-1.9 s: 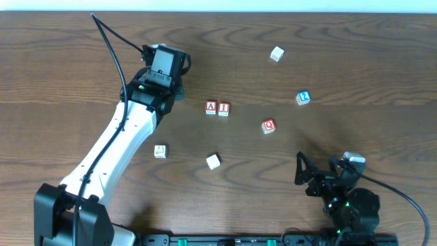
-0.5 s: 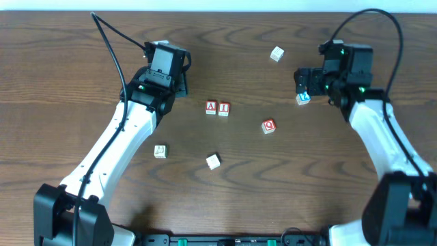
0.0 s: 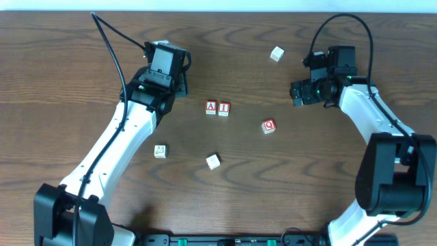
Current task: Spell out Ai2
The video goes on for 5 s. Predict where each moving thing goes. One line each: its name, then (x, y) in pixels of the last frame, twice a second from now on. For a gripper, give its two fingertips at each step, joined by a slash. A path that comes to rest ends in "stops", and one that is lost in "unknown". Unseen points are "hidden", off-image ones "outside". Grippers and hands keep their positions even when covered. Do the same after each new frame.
robot's left gripper: (151, 79)/(176, 76) (151, 79)/(176, 76) (151, 79)/(176, 76) (151, 79)/(176, 76) (148, 80)/(171, 77) (123, 87)/(145, 82) stops
robot's right gripper: (292, 92)/(319, 87) (296, 101)/(315, 96) (297, 103)/(313, 99) (301, 102)/(308, 100) (279, 95)/(286, 93) (237, 97)/(244, 96) (237, 103)/(244, 103) (237, 109)/(244, 109) (233, 110)/(240, 110) stops

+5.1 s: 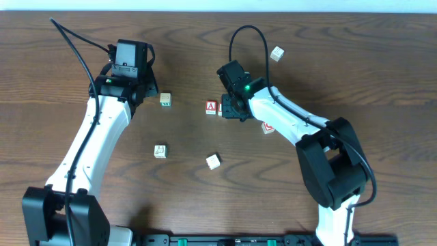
robot's left gripper: (122, 85)/(145, 80) (123, 85)/(146, 79) (124, 84)/(147, 79) (124, 84)/(147, 79) (124, 84)/(147, 78) (120, 75)/(143, 70) (117, 68)/(139, 61) (115, 63)/(136, 58) stops
robot's right gripper: (231, 110)/(240, 110) (231, 110)/(240, 110) (233, 110)/(237, 110) (241, 106)/(245, 107) (238, 89)/(242, 90) (229, 61)/(233, 62) (238, 81)/(242, 81) (241, 93)/(245, 93) (240, 101)/(244, 100) (237, 106)/(241, 105) (238, 107)/(242, 106)

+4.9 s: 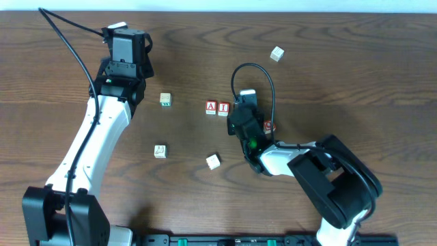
robot's left gripper: (115, 61)/(136, 55) (115, 60)/(136, 54) (115, 60)/(136, 54) (124, 67)/(145, 62) (173, 94)/(173, 94) (182, 96)/(182, 96) (183, 99)/(184, 99) (184, 96)/(185, 95) stops
robot's right gripper: (238, 107)/(242, 106) (235, 110)/(246, 109) (231, 109)/(248, 107) (248, 99)/(248, 99) (259, 105)/(259, 105) (254, 96)/(254, 96) (251, 106)/(251, 106) (251, 106)/(251, 106) (247, 104)/(247, 104) (246, 103)/(246, 103) (243, 104)/(243, 104)

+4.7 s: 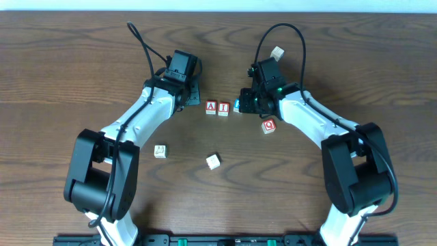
robot's left gripper: (185, 94)/(185, 94) (185, 94)/(185, 94) (180, 92)/(180, 92) (179, 92)/(180, 92) (179, 92)/(180, 92) (179, 92)/(180, 92) (180, 95)/(181, 95) (185, 102)/(186, 102) (195, 106)/(196, 106) (199, 107)/(200, 107) (202, 109)/(202, 109)

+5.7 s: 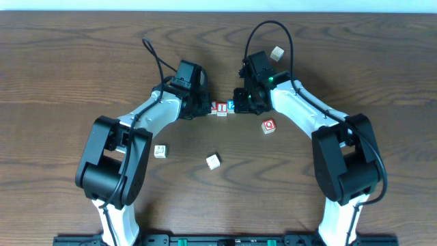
robot's left gripper: (205, 108)/(205, 108) (205, 106)/(206, 106) (194, 107)/(194, 107) (168, 91)/(168, 91) (139, 89)/(140, 89) (140, 87)/(140, 87) (140, 86)/(140, 86) (140, 85)/(140, 85) (140, 85)/(140, 85) (146, 89)/(147, 89) (120, 80)/(154, 74)
robot's right gripper: (239, 107)/(239, 107) (239, 107)/(239, 107) (245, 113)/(245, 113) (223, 120)/(223, 120) (221, 121)/(221, 121) (221, 123)/(221, 123) (222, 118)/(222, 118) (222, 117)/(222, 117) (222, 117)/(222, 117) (222, 89)/(222, 89) (250, 76)/(292, 69)

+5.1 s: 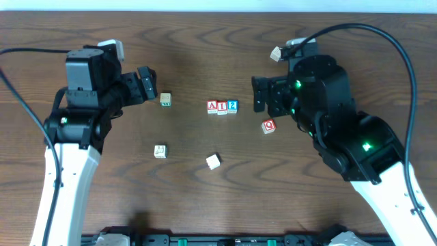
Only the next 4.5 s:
robot's left gripper: (119, 79)/(153, 73) (117, 84)/(152, 77) (91, 113)/(130, 109) (99, 155)/(133, 150) (104, 155)/(139, 153) (112, 152)/(147, 153) stops
robot's right gripper: (253, 79)/(296, 73) (254, 81)/(297, 75) (254, 82)/(296, 75) (254, 82)/(296, 75) (254, 82)/(296, 75) (254, 82)/(296, 75) (258, 87)/(301, 79) (313, 141)/(351, 143) (302, 157)/(336, 158) (302, 157)/(336, 158)

